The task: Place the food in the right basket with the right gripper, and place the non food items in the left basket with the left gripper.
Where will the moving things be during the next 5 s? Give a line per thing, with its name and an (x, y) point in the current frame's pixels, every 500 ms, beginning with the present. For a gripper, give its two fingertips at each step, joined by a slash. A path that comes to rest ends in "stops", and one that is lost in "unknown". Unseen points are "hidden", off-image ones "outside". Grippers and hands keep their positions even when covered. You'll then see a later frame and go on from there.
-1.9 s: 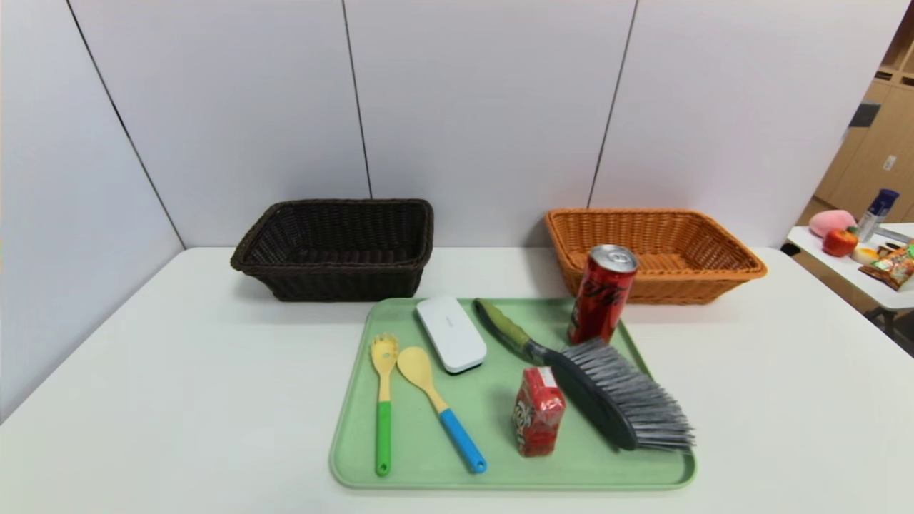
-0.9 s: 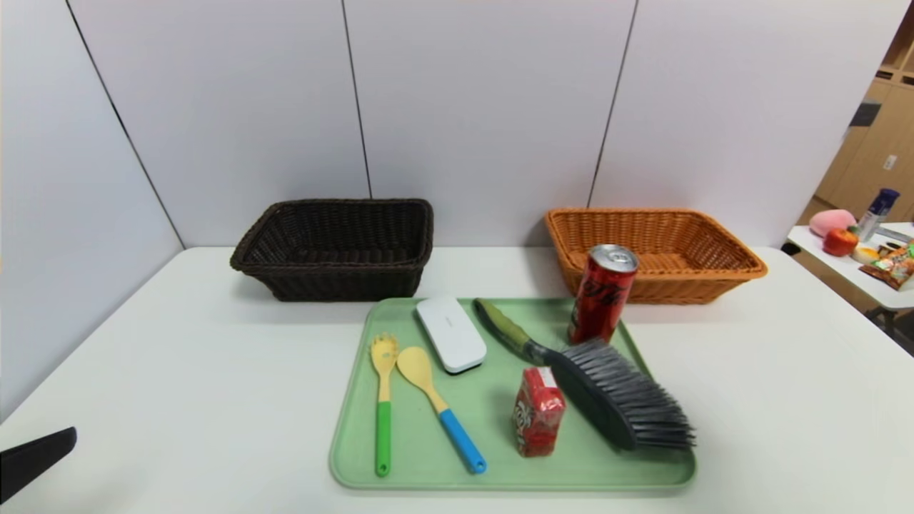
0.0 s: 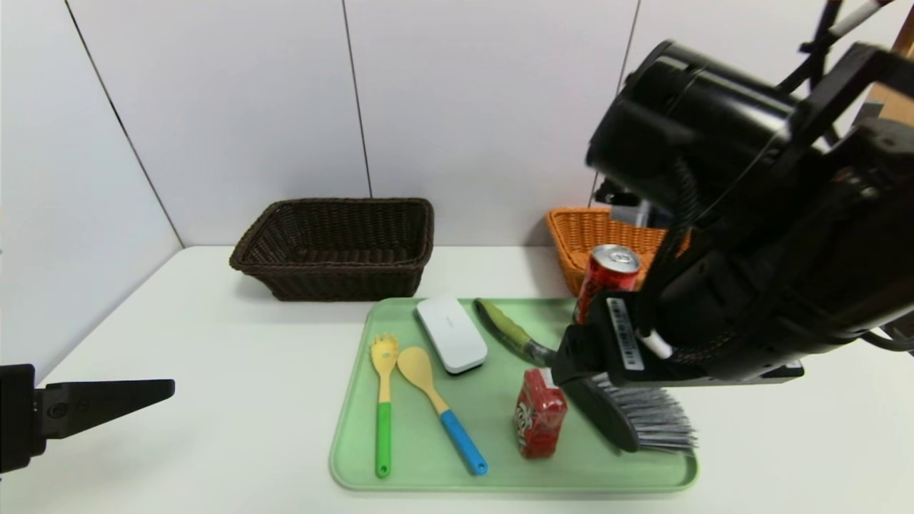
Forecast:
red drink carton: (538, 413) (538, 413) (538, 413) (538, 413) (538, 413) (538, 413) (537, 412) (540, 286) (636, 166) (670, 192) (650, 235)
robot's left gripper: (80, 393)/(160, 383) (88, 395)/(167, 387) (98, 395)/(174, 391) (101, 395)/(177, 390) (99, 397)/(175, 393) stops
robot's right gripper: (569, 374)/(680, 366) (510, 405)/(614, 393) (499, 405)/(593, 396) (492, 415)/(582, 406) (489, 421)/(579, 413) (509, 417)/(564, 412) (530, 415)/(547, 414) (505, 340)/(525, 340) (644, 119)/(657, 125) (667, 191)/(678, 196) (651, 225)/(666, 231)

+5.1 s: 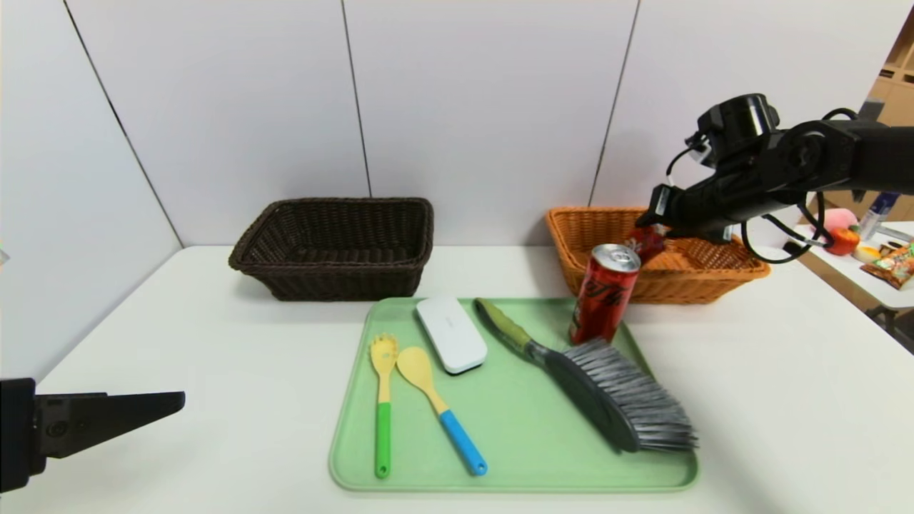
red drink carton: (644, 244) (634, 242) (624, 240) stops
robot's left gripper: (96, 398)/(170, 394) (99, 411)/(173, 408) (95, 416)/(169, 415) (86, 422)/(160, 423) (86, 426)/(159, 427) stops
robot's right gripper: (645, 224)/(669, 232) (650, 185)/(695, 201) (675, 215)/(740, 227) (651, 315)/(720, 307) (609, 310)/(681, 307) (593, 320)/(663, 317) (574, 317)/(641, 316) (567, 314)/(632, 314) (564, 311)/(628, 313) (575, 307)/(613, 308) (572, 299)/(605, 300)

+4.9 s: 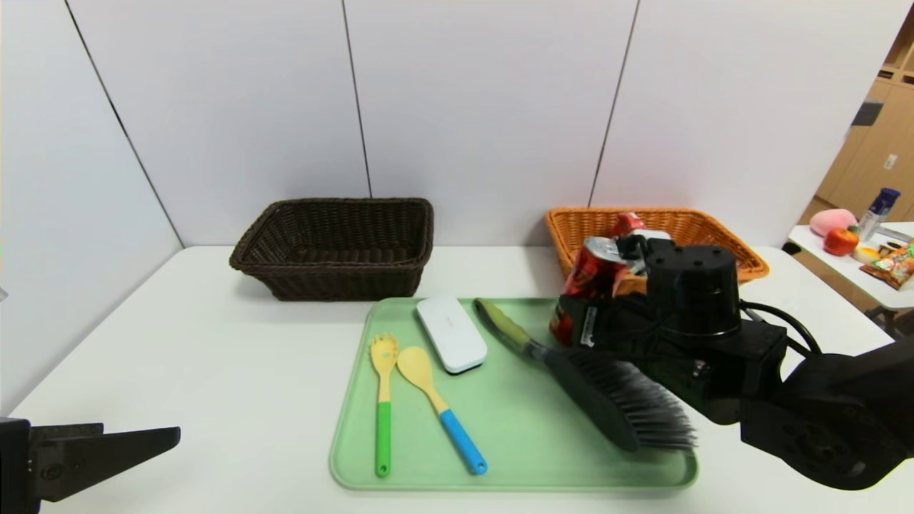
red soda can: (588, 291) (621, 221) (653, 150) (731, 140) (710, 186) (689, 212) (668, 228) stops
robot's left gripper: (92, 429)/(166, 429) (91, 429)/(166, 430) (92, 429)/(166, 430) (92, 429)/(166, 430) (98, 422)/(172, 422) (101, 422)/(176, 421) (102, 423)/(176, 422) (99, 374)/(171, 363) (126, 309)/(209, 292) (269, 294)/(371, 283) (387, 349)/(477, 331)
robot's right gripper: (573, 303)/(605, 304) (570, 269)/(605, 271) (619, 169)/(653, 178) (707, 145)/(742, 154) (692, 191)/(724, 198) (674, 207)/(705, 212) (662, 214)/(709, 222) (684, 173)/(743, 182) (723, 144)/(794, 158) (708, 216)/(781, 230) (702, 257)/(776, 267)

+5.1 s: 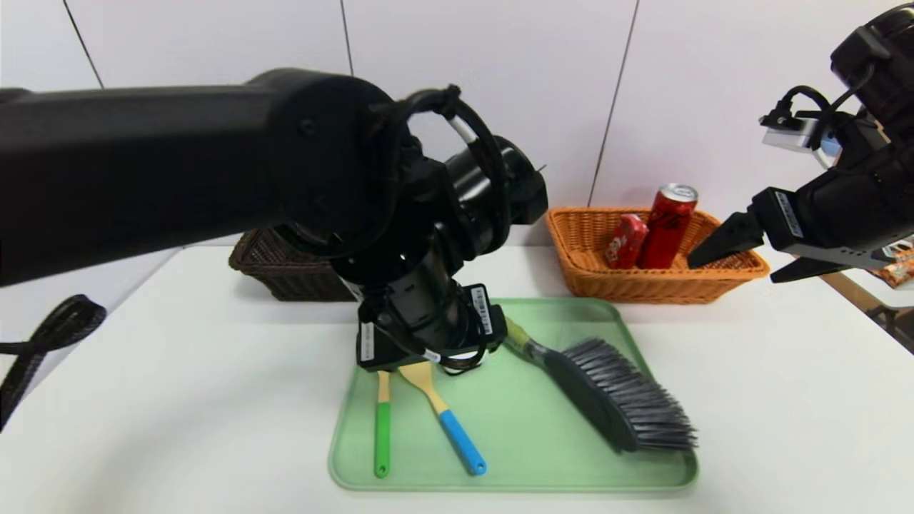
green-handled pasta fork: (383, 400) (383, 400) (383, 400) (383, 400) (383, 400) (383, 400) (383, 400) (384, 401) (384, 401) (392, 378) (399, 331)
blue-handled spoon: (440, 407) (440, 407) (440, 407) (440, 407) (440, 407) (442, 406) (457, 413) (488, 431) (520, 450) (564, 467) (567, 468)
robot's left gripper: (394, 356)/(483, 338) (410, 392)/(492, 372) (364, 404)/(452, 396) (347, 416)/(435, 414) (351, 416)/(436, 416) (353, 417)/(435, 421) (357, 419)/(438, 421) (367, 422)/(424, 423) (382, 425)/(387, 425) (388, 407)/(393, 407) (400, 369)/(406, 368)
robot's right gripper: (701, 262)/(776, 272) (703, 274)/(778, 284) (704, 284)/(780, 293) (711, 288)/(787, 297) (714, 289)/(789, 298) (713, 292)/(789, 302) (712, 295)/(788, 305) (712, 295)/(788, 305) (712, 296)/(787, 305) stops

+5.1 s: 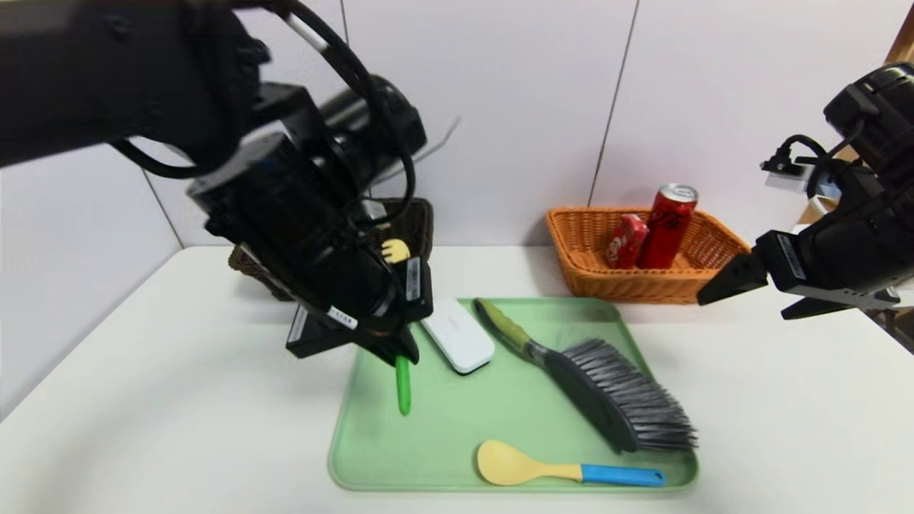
green-handled pasta fork: (400, 324) (362, 243) (332, 192) (324, 211) (321, 206) hidden hidden (364, 264) (364, 264) hidden hidden
robot's left gripper: (402, 361)/(407, 359) (383, 194)/(386, 191) (345, 214)/(348, 211) (340, 229)/(342, 226) (334, 232)/(340, 226) (319, 235)/(350, 207) (355, 263)/(416, 234) (379, 286)/(453, 267) (412, 295)/(483, 283) (420, 305)/(489, 293) (417, 319)/(485, 309)
robot's right gripper: (711, 302)/(787, 312) (700, 302)/(774, 311) (700, 301)/(774, 310) (700, 305)/(774, 314) (700, 307)/(775, 316) (703, 307)/(778, 315) (702, 312)/(778, 321) (706, 330)/(785, 339) (724, 364)/(806, 372) (708, 361)/(785, 368) (710, 366)/(786, 373)

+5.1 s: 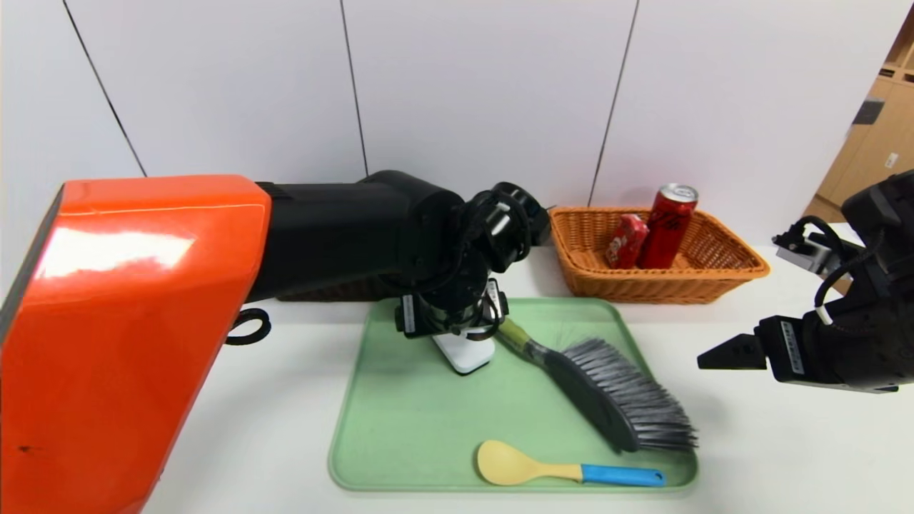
white flat case: (456, 334) (456, 334) (456, 334) (455, 335) (453, 337) (451, 336) (463, 298) (378, 194) (314, 188) (310, 213) (307, 224)
robot's left gripper: (417, 320)/(485, 309) (418, 328)/(484, 319) (418, 329)/(483, 320) (421, 330)/(485, 321) (432, 332)/(474, 326) (435, 331)/(473, 325) (448, 310)/(493, 299) (382, 198)/(418, 175) (297, 196)/(327, 172) (301, 221)/(328, 200) (302, 229)/(328, 209)
robot's right gripper: (710, 366)/(787, 373) (710, 367)/(788, 374) (712, 369)/(789, 375) (717, 375)/(795, 381) (720, 376)/(798, 382) (720, 378)/(798, 382) (721, 388)/(799, 391) stops

